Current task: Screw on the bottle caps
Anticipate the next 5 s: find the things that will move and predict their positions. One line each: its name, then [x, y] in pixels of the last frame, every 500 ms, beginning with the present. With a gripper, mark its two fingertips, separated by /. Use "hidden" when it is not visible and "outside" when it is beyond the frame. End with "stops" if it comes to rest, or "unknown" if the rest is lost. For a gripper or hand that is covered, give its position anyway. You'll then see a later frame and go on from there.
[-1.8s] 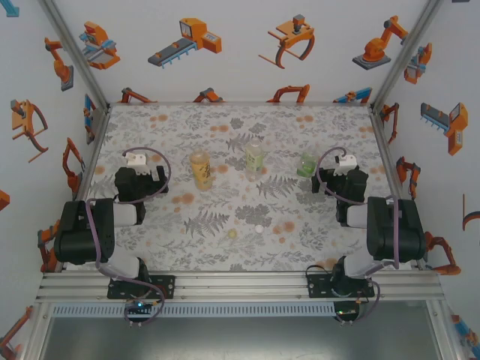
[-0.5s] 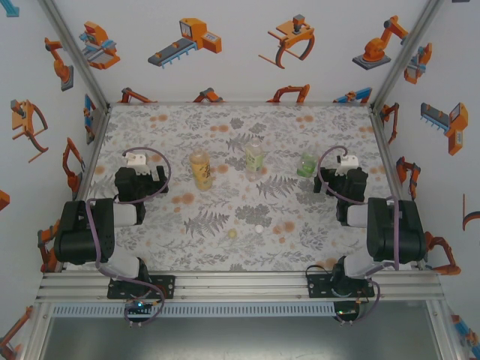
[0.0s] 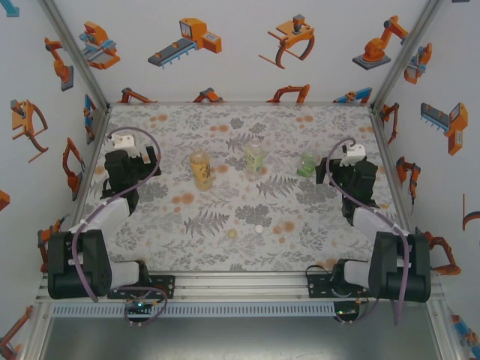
clear bottle with bright green label: [308, 162] [308, 162] [308, 162] hidden hidden [291, 157] [276, 152] [266, 152] [265, 152] [265, 151] [267, 149]
robot's left gripper: [128, 154]/[154, 151] [121, 150]/[147, 143] [120, 161]/[146, 150] [123, 160]/[148, 150] [142, 144]/[165, 140] [200, 131]/[209, 151] [241, 140]/[241, 169] [258, 149]/[253, 176] [263, 159]/[259, 175] [264, 154]/[260, 173] [272, 148]/[268, 170]
robot's right gripper: [321, 157]/[345, 157] [304, 148]/[327, 147] [301, 142]/[323, 147] [304, 149]/[316, 152] [301, 144]/[315, 143] [282, 146]/[291, 137] [267, 150]/[267, 135] [254, 153]/[255, 138] [254, 153]/[255, 137] [267, 138]/[270, 123] [267, 138]/[270, 122]

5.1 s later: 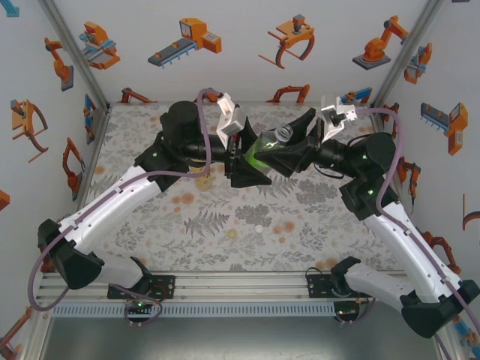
clear bottle with bright green label: [268, 148] [248, 142] [229, 137] [210, 130] stops
robot's left gripper: [274, 149]/[271, 170] [275, 153]/[273, 170] [234, 131]/[240, 146] [212, 132]/[221, 146] stops
robot's right gripper: [267, 138]/[270, 122] [267, 139]/[271, 122] [272, 145]/[282, 126] [257, 172]/[270, 167] [272, 202]/[284, 203] [278, 207]/[288, 208] [276, 210]/[286, 211] [275, 213]/[285, 214] [275, 211]/[286, 211] [274, 213]/[285, 213] [275, 216]/[285, 216]

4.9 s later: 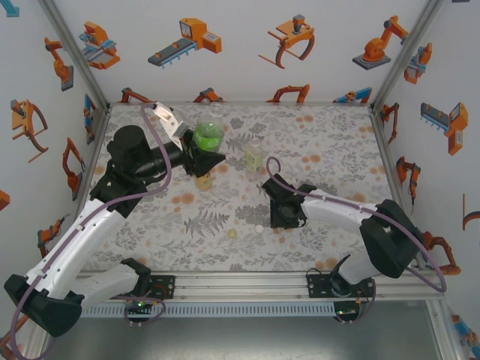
clear bottle with bright green label: [210, 130] [210, 129] [210, 129] [210, 129] [209, 129] [207, 129] [207, 129] [208, 129] [211, 139] [218, 158] [230, 183]
robot's left gripper: [213, 132]/[222, 145] [213, 132]/[222, 145] [213, 131]/[222, 144] [213, 131]/[222, 144] [213, 131]/[222, 144] [211, 131]/[220, 144] [211, 132]/[220, 145] [212, 131]/[220, 144] [212, 132]/[221, 145] [225, 156]/[230, 174] [228, 180]/[228, 199]
robot's right gripper: [274, 214]/[284, 215] [276, 214]/[281, 215] [284, 205]/[289, 208] [290, 205]/[300, 208] [287, 207]/[300, 208] [283, 210]/[295, 211] [283, 211]/[294, 212] [283, 211]/[293, 211] [283, 210]/[292, 211] [278, 178]/[287, 177] [265, 165]/[270, 157]

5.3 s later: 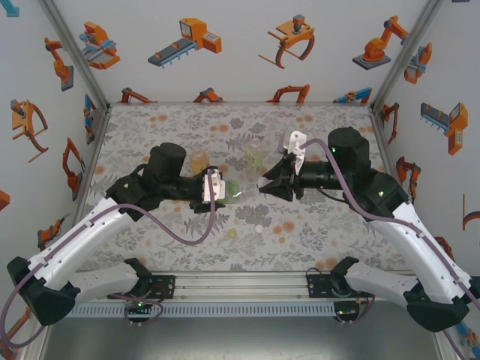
clear bottle with bright green label: [233, 191] [235, 194] [236, 196] [236, 203] [235, 198] [234, 191] [234, 186] [236, 185] [239, 195] [239, 199] [239, 201]
translucent bottle cap: [263, 183] [260, 191] [258, 196] [259, 202] hidden hidden hidden hidden [263, 200] stops
robot's left gripper: [232, 185]/[231, 204] [235, 187]/[234, 206] [235, 190]/[233, 209] [237, 198]/[233, 217] [237, 200]/[233, 218] [236, 188]/[235, 207] [238, 180]/[239, 198] [244, 178]/[245, 197] [245, 188]/[243, 207] [245, 194]/[242, 214] [245, 195]/[242, 214]
robot's right gripper: [257, 179]/[260, 168] [253, 191]/[254, 178] [251, 197]/[252, 184] [253, 211]/[251, 197] [251, 212]/[249, 198] [249, 184]/[254, 175] [264, 169]/[269, 174] [261, 158]/[275, 163] [260, 190]/[269, 165] [261, 210]/[261, 188] [259, 207]/[259, 193]

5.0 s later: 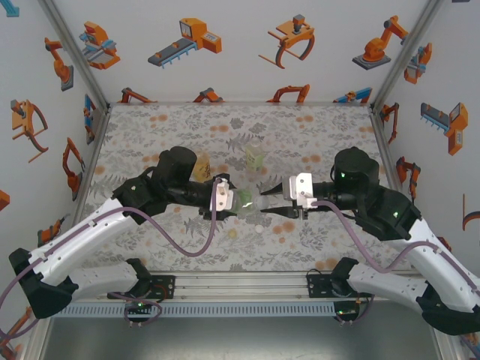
clear bottle with bright green label: [239, 201] [238, 191] [240, 183] [239, 188] [239, 198] [239, 200] [239, 199] [239, 198] [237, 190] [238, 184] [256, 189]
translucent bottle cap: [263, 202] [261, 190] hidden [263, 188] [262, 198] [261, 201] [261, 200] [261, 197] [260, 190] hidden hidden
robot's left gripper: [245, 195]/[242, 214] [242, 185]/[242, 204] [242, 177]/[243, 195] [246, 179]/[246, 197] [244, 192]/[241, 212] [243, 194]/[241, 214] [244, 194]/[241, 214] [243, 194]/[241, 213] [239, 181]/[240, 200] [237, 173]/[241, 195] [237, 167]/[242, 198]
robot's right gripper: [259, 207]/[259, 193] [259, 180]/[264, 172] [272, 166]/[277, 172] [271, 156]/[285, 157] [259, 198]/[264, 173] [258, 209]/[258, 190] [257, 209]/[257, 192] [257, 202]/[257, 188] [261, 171]/[267, 167] [265, 163]/[271, 166] [277, 162]/[286, 165]

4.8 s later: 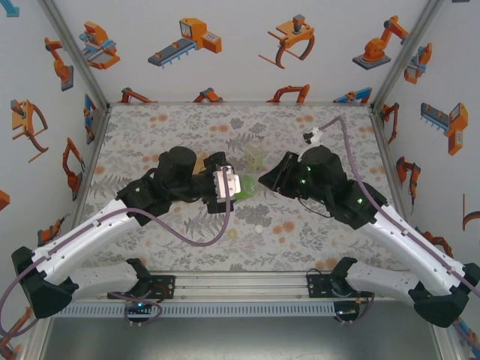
clear bottle with bright green label: [245, 187] [271, 192] [300, 177] [305, 151] [306, 147] [305, 149] hidden hidden [305, 149] [305, 149] hidden
robot's left gripper: [239, 167]/[243, 198] [235, 167]/[241, 197] [229, 163]/[237, 192] [216, 164]/[227, 192] [214, 165]/[226, 192] [213, 165]/[225, 192] [202, 157]/[221, 182] [197, 156]/[219, 174] [197, 156]/[219, 174] [201, 158]/[221, 177] [221, 156]/[236, 179]
robot's right gripper: [269, 165]/[276, 168] [284, 166]/[293, 167] [304, 150]/[313, 151] [308, 127]/[316, 127] [309, 127]/[311, 127] [308, 125]/[313, 126] [292, 126]/[308, 125] [254, 142]/[273, 136] [243, 141]/[260, 137] [244, 139]/[256, 136] [254, 133]/[266, 128]

